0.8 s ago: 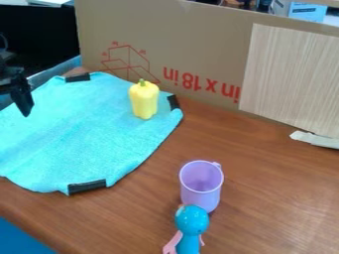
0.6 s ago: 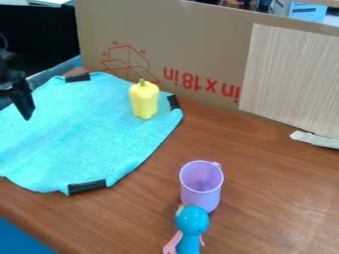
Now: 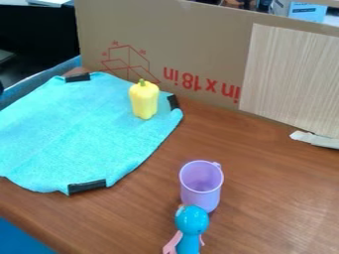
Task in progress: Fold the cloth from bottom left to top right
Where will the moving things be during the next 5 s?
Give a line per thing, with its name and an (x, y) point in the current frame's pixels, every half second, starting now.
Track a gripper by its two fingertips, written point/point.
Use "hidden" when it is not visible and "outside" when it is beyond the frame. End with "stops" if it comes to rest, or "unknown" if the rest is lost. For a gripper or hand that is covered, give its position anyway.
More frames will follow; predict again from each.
turquoise cloth: (75, 131) (75, 131) (75, 131) (75, 131) (77, 131) (82, 131) (93, 131) (108, 123) (115, 116) (120, 113) (120, 116)
black robot gripper: outside outside outside outside outside outside (37, 94)/(42, 89) (84, 67)/(89, 63) (113, 58)/(118, 55) (133, 57)/(139, 54) (124, 60)/(137, 51)

